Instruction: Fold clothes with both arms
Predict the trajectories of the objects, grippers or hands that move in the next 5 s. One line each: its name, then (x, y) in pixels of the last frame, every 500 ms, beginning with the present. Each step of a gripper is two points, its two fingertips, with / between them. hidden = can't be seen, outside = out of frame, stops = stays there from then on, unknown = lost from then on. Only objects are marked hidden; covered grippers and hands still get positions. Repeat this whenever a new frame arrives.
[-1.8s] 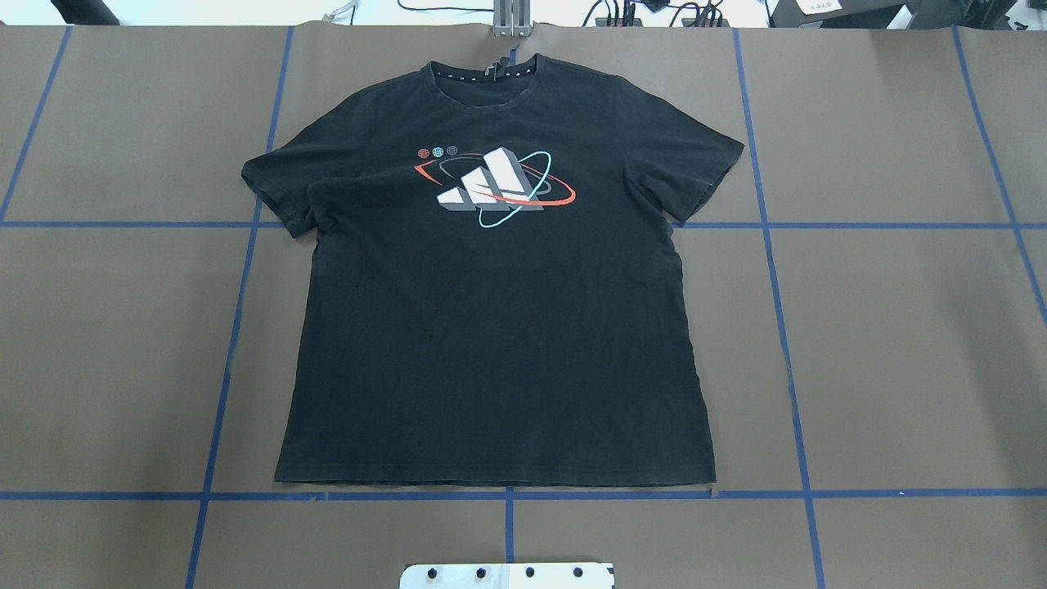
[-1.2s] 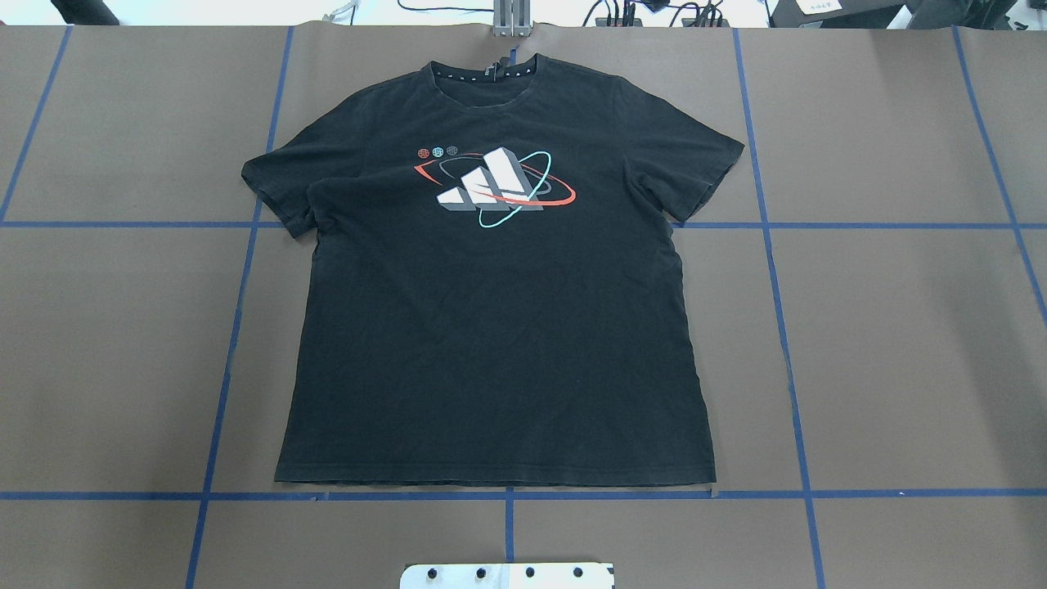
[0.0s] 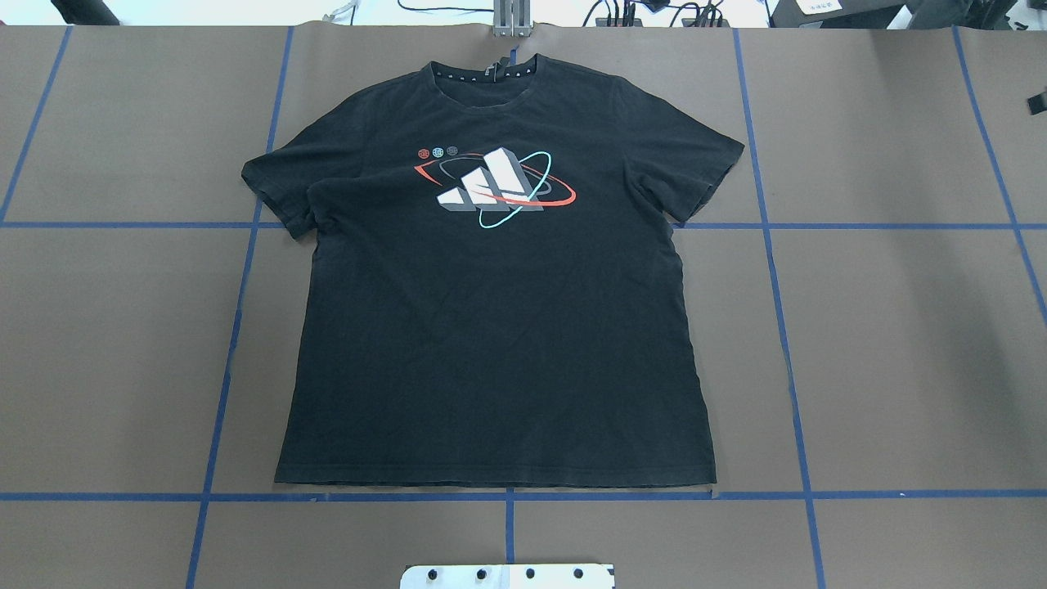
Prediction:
robot's left gripper: outside (0, 35)/(46, 75) (14, 43)/(58, 83) stops
robot's right gripper: (1027, 106)/outside (831, 96)/(888, 88) (749, 112)/(800, 111) (720, 141)/(769, 138) (718, 148)/(763, 145) (719, 145)/(750, 143) (734, 147)/(734, 147) (721, 134)/(722, 134) (657, 109)/(657, 109) (586, 126)/(587, 126) (561, 136)/(562, 137)

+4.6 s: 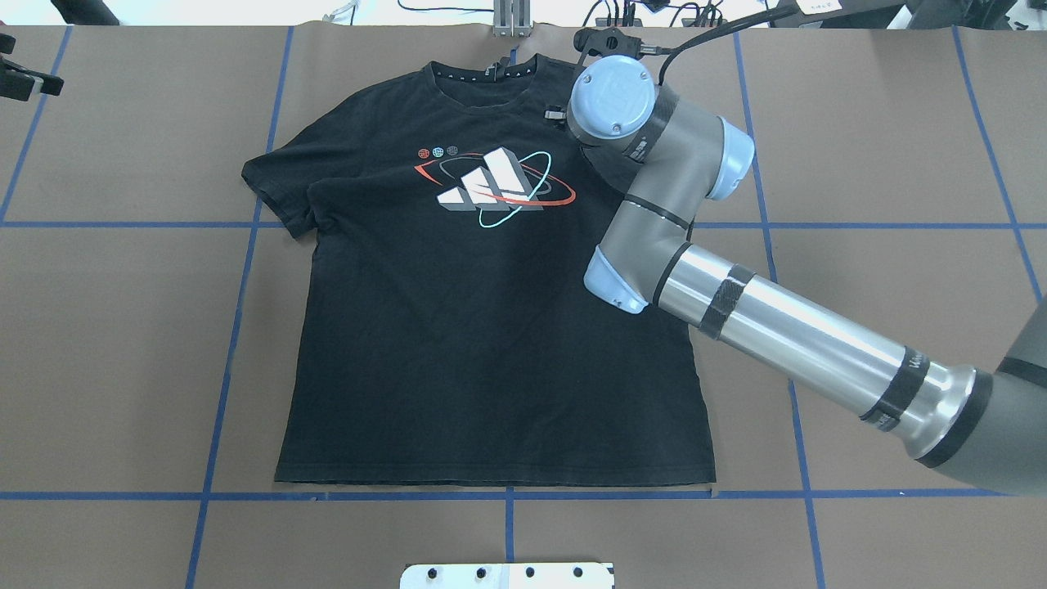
robot's left gripper: (14, 46)/(58, 85) (14, 46)/(58, 85) (24, 53)/(67, 91) (85, 68)/(134, 97) (175, 100)/(226, 117) (230, 139)/(271, 148) (243, 154)/(273, 160) (241, 158)/(269, 164) (252, 161)/(260, 162) (263, 158)/(264, 158) (303, 118)/(304, 118)
robot's right gripper: (583, 128)/(583, 128) (559, 137)/(560, 137) (550, 132)/(564, 135) (557, 104)/(614, 110) (659, 93)/(720, 90) (722, 97)/(784, 90) stops

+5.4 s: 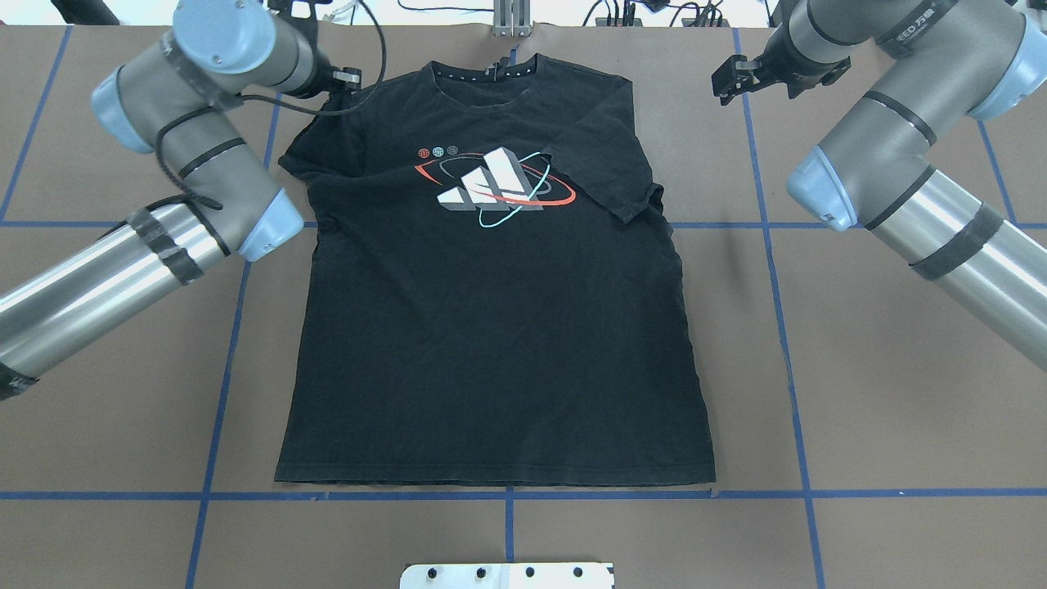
robot's left gripper: (342, 83)/(343, 83) (404, 109)/(405, 109) (425, 115)/(426, 115) (423, 109)/(448, 107) (366, 127)/(427, 133) (296, 176)/(359, 187) (236, 240)/(298, 254) (246, 343)/(305, 352) (262, 425)/(318, 427) (273, 459)/(314, 457) (269, 464)/(307, 462)
robot's right gripper: (724, 99)/(786, 93) (722, 99)/(784, 93) (719, 101)/(781, 95) (718, 103)/(780, 97) (717, 102)/(779, 97) (709, 127)/(772, 126) (721, 231)/(787, 235) (722, 325)/(790, 330) (724, 336)/(793, 341) stops

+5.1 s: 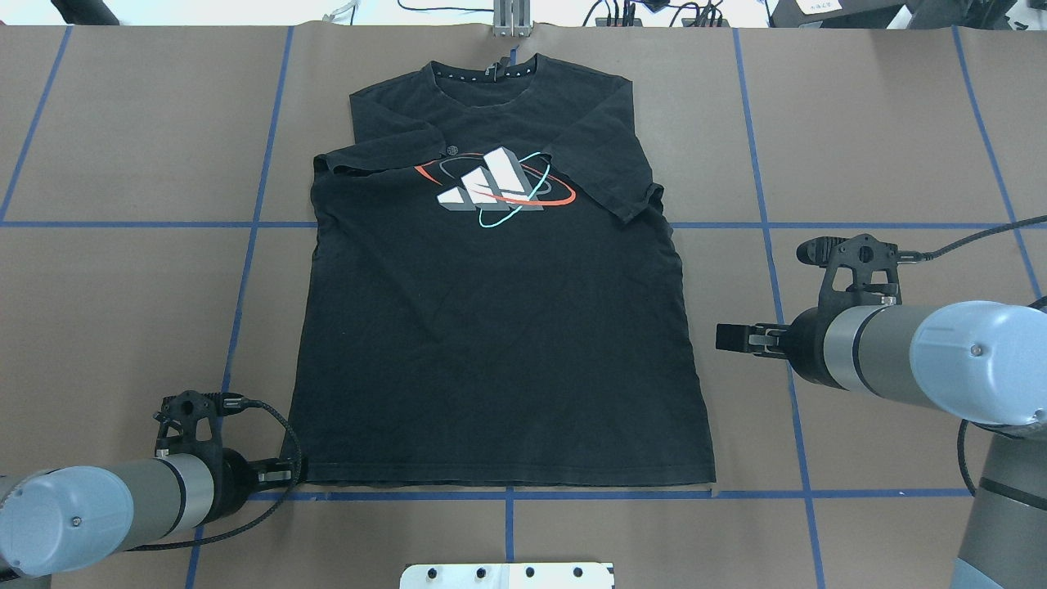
robot's left gripper: (270, 465)/(306, 464) (278, 474)/(305, 473) (292, 475)/(293, 475) (297, 471)/(298, 471) (302, 462)/(303, 462) (302, 454)/(303, 454) stops
robot's right gripper: (724, 336)/(793, 341) (724, 336)/(793, 341) (724, 336)/(793, 342) (726, 359)/(795, 365) (716, 415)/(783, 421) (697, 450)/(758, 454) (699, 472)/(737, 474) (700, 482)/(730, 483) (697, 483)/(723, 484) stops

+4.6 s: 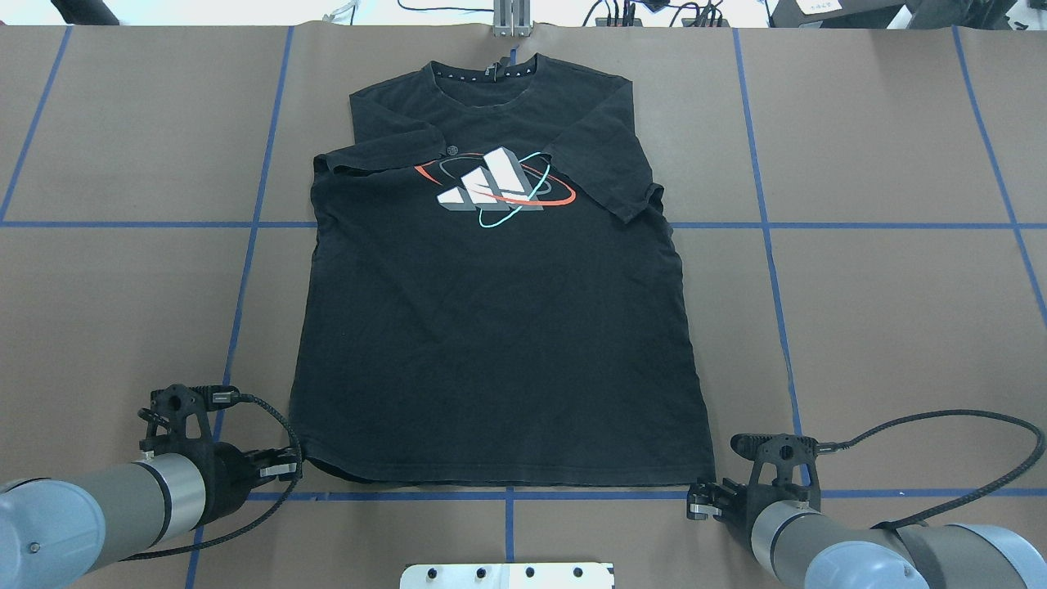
black printed T-shirt: (496, 290) (496, 290) (496, 290) (494, 293) (496, 345) (498, 365) (499, 312) (499, 266) (498, 254) (496, 242) (495, 236)
robot's left gripper: (300, 451)/(301, 451) (300, 451)/(301, 451) (302, 450)/(302, 450) (285, 468)/(286, 468) (254, 518)/(255, 518) (263, 501)/(264, 501) (327, 339)/(328, 339) (313, 192)/(314, 192) (305, 125)/(306, 125) (314, 103)/(315, 103) (313, 114)/(314, 114)
robot's right gripper: (699, 483)/(722, 484) (704, 480)/(721, 480) (699, 463)/(700, 463) (719, 466)/(719, 466) (745, 577)/(746, 577) (744, 525)/(745, 525) (711, 367)/(712, 367) (717, 241)/(718, 242) (705, 166)/(706, 167) (696, 140)/(697, 141) (692, 144)/(693, 144)

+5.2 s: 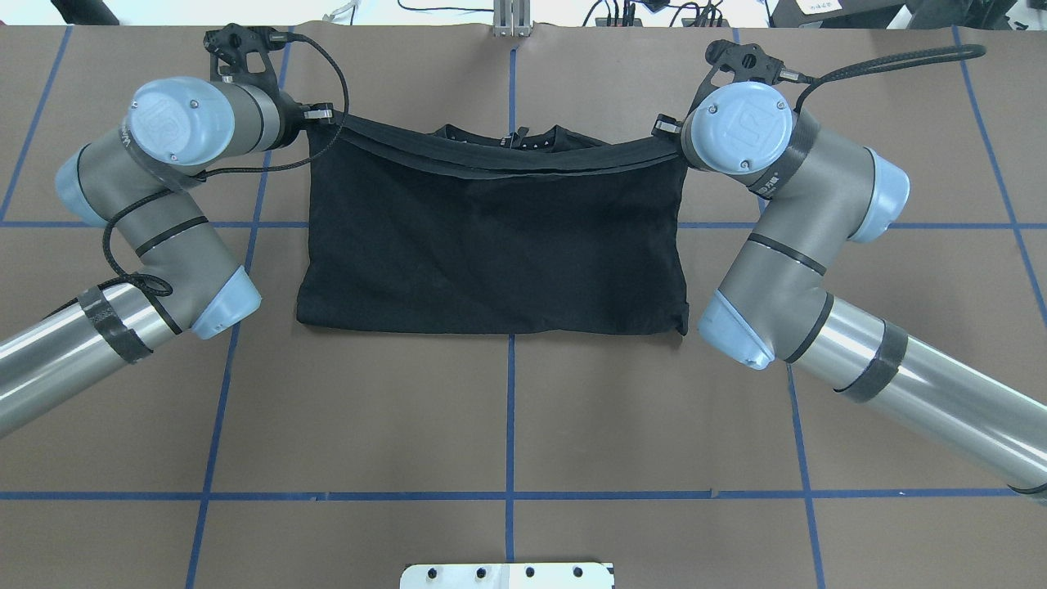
black printed T-shirt: (494, 236) (494, 237) (494, 237) (494, 237) (494, 237) (494, 237) (495, 237) (482, 229) (460, 216) (437, 186) (427, 177)
robot's left gripper: (310, 120)/(316, 119) (289, 126)/(341, 134) (258, 179)/(312, 191) (274, 262)/(324, 271) (291, 291)/(335, 297) (305, 306)/(337, 310) (318, 309)/(324, 310) (298, 300)/(299, 300) (264, 189)/(265, 189) (272, 78)/(273, 78) (235, 36)/(261, 47)
robot's right gripper: (692, 146)/(693, 147) (680, 125)/(712, 135) (675, 125)/(737, 140) (671, 129)/(733, 144) (669, 131)/(730, 146) (667, 133)/(729, 147) (665, 133)/(727, 147) (661, 136)/(723, 150) (648, 145)/(710, 159) (638, 152)/(701, 165) (619, 167)/(681, 180)

